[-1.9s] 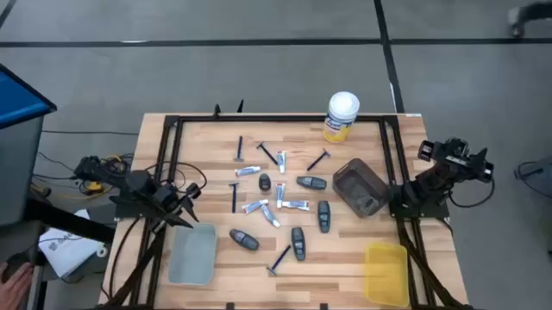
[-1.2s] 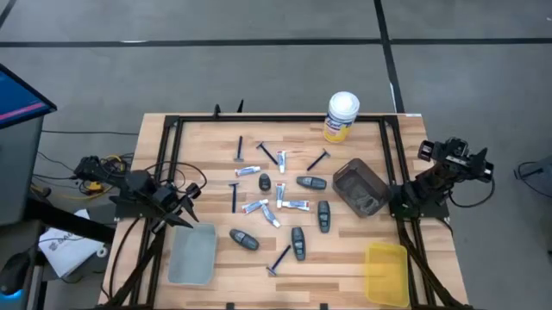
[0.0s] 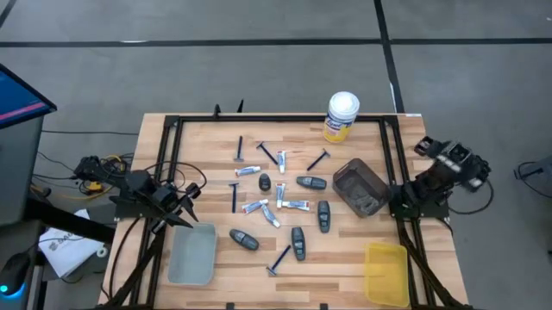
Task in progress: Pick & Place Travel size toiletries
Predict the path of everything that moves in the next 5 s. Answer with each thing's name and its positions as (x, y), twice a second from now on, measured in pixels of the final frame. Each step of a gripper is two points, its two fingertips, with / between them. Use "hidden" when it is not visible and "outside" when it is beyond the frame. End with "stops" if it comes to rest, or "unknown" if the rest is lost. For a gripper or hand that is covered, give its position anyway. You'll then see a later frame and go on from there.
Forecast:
dark gray deodorant bottle: (265, 182) (265, 182) (265, 182) (265, 182) (265, 182) (265, 182) (265, 182) (265, 181) (269, 175) (272, 169) (290, 169)
robot's left gripper: (198, 222)/(193, 227) (198, 222)/(193, 227) (198, 222)/(193, 227) (198, 222)/(193, 227) (197, 222)/(193, 227) (197, 222)/(192, 227) (197, 222)/(192, 226) (198, 222)/(193, 227) (201, 224)/(196, 229) (202, 225)/(197, 230) (190, 236)/(185, 240)
robot's right gripper: (463, 162)/(442, 146) (406, 187)/(391, 171) (405, 176)/(389, 162) (367, 157)/(367, 144) (305, 166)/(310, 149) (266, 179)/(267, 162) (259, 182)/(259, 168) (258, 187)/(259, 173) (260, 186)/(260, 177) (262, 176)/(263, 171) (304, 155)/(306, 150)

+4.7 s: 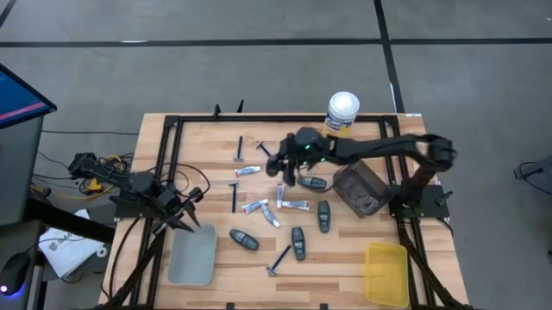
dark gray deodorant bottle: (273, 167) (300, 171) (327, 174) (354, 177) stops
robot's left gripper: (198, 229)/(193, 234) (195, 231)/(190, 235) (207, 214)/(203, 219) (207, 213)/(203, 218) (211, 201)/(208, 206) (193, 165)/(192, 171) (110, 132)/(107, 138) (111, 129)/(109, 133) (124, 132)/(122, 137) (110, 129)/(107, 133) (110, 129)/(107, 133)
robot's right gripper: (270, 164)/(271, 159) (329, 159)/(332, 154) (352, 176)/(356, 171) (355, 181)/(358, 177) (355, 179)/(360, 174) (339, 173)/(353, 162) (315, 172)/(324, 159) (306, 185)/(310, 170) (303, 187)/(306, 173) (305, 188)/(306, 180) (301, 180)/(303, 172)

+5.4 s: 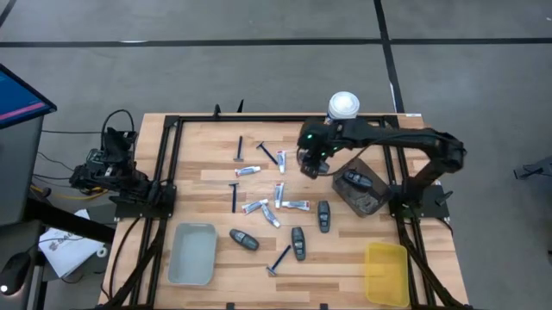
dark gray deodorant bottle: (314, 164) (339, 171) (348, 184) (349, 189) hidden hidden hidden hidden (349, 189) stops
dark gray deodorant bottle: (323, 216) (323, 216) (323, 216) (323, 216) (323, 216) (323, 216) (325, 214) (334, 203) (358, 189) (362, 195) (365, 198)
robot's right gripper: (304, 163)/(307, 155) (331, 167)/(336, 160) (344, 188)/(349, 180) (344, 191)/(355, 178) (326, 205)/(341, 198) (317, 221)/(332, 214) (318, 221)/(327, 217) (334, 197)/(344, 192) (364, 183)/(376, 181) stops

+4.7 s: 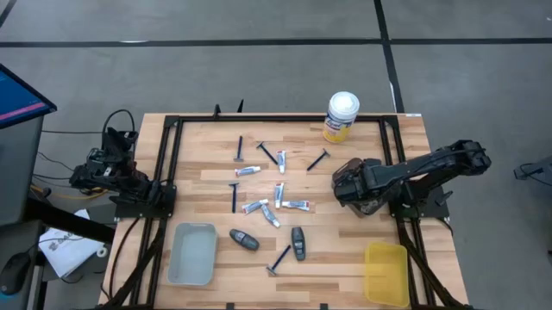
dark gray deodorant bottle: (298, 243) (298, 243) (298, 243) (298, 243) (298, 243) (298, 243) (299, 243) (307, 230) (324, 199) (355, 185) (369, 183)
robot's right gripper: (363, 182)/(375, 183) (365, 186)/(376, 187) (366, 188)/(378, 189) (356, 189)/(374, 187) (305, 207)/(320, 201) (289, 230)/(304, 221) (290, 246)/(304, 237) (300, 239)/(309, 232) (321, 185)/(331, 179) (359, 181)/(369, 175) (367, 184)/(375, 176)

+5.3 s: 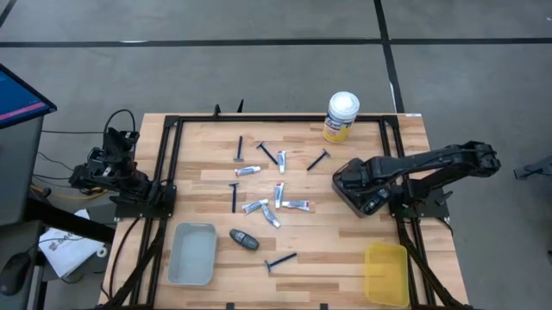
dark gray deodorant bottle: (244, 239) (244, 239) (244, 239) (244, 239) (244, 239) (244, 239) (244, 239) (244, 239) (245, 239) (245, 217) (245, 190)
robot's left gripper: (112, 129)/(108, 133) (112, 129)/(108, 133) (112, 129)/(109, 134) (130, 131)/(126, 136) (231, 179)/(229, 194) (242, 226)/(232, 244) (254, 236)/(245, 253) (252, 238)/(244, 251) (252, 236)/(246, 246) (253, 225)/(247, 236) (258, 184)/(256, 197)
robot's right gripper: (369, 186)/(376, 178) (367, 190)/(378, 177) (326, 177)/(337, 165) (298, 175)/(306, 160) (310, 165)/(316, 148) (312, 170)/(317, 153) (315, 176)/(319, 158) (317, 177)/(321, 159) (315, 176)/(319, 158) (315, 178)/(319, 160) (309, 178)/(312, 159)

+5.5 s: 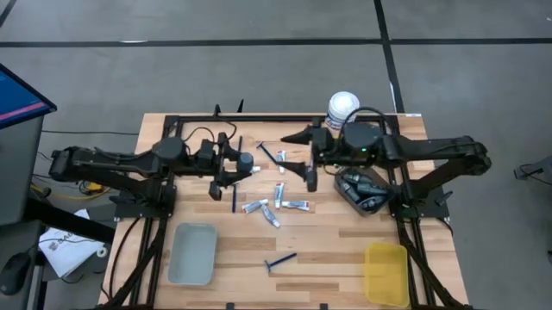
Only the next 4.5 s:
dark gray deodorant bottle: (245, 163) (249, 162) (250, 161) (243, 154) (236, 147) (243, 135) (261, 144) (266, 148) (270, 146) (268, 129)
robot's left gripper: (253, 158)/(252, 171) (262, 157)/(261, 171) (261, 162)/(258, 176) (264, 171)/(259, 184) (246, 136)/(243, 151) (251, 122)/(247, 139) (275, 135)/(265, 151) (277, 139)/(266, 155) (284, 142)/(274, 157) (282, 130)/(272, 144)
robot's right gripper: (276, 164)/(279, 142) (255, 169)/(256, 146) (257, 175)/(254, 152) (266, 184)/(257, 162) (306, 179)/(301, 157) (314, 176)/(315, 157) (299, 183)/(294, 166) (304, 166)/(290, 154) (305, 164)/(290, 152) (306, 165)/(295, 151)

